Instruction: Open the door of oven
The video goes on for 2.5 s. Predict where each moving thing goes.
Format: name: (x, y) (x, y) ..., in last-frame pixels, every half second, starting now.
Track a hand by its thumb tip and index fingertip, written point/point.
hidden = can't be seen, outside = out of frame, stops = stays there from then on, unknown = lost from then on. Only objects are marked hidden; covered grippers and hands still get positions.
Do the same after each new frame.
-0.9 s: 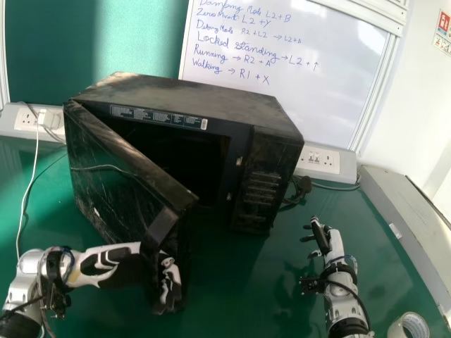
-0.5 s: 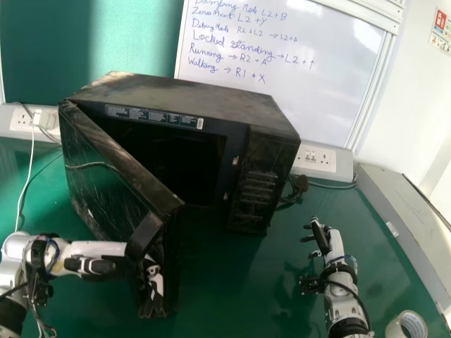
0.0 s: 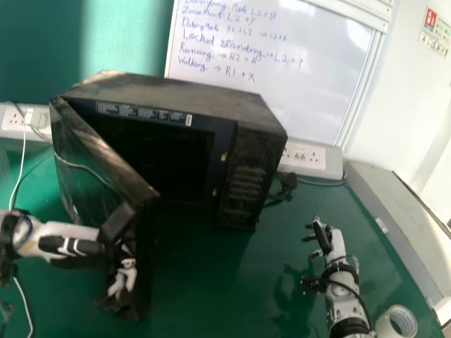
black microwave oven door: (103, 201) (104, 202) (102, 203) (96, 205) (90, 207) (84, 209)
left robot hand: (104, 249)/(96, 303) (107, 249)/(80, 290) (98, 239)/(82, 293) (81, 236)/(63, 284) (64, 233)/(44, 275) (46, 230)/(25, 265)

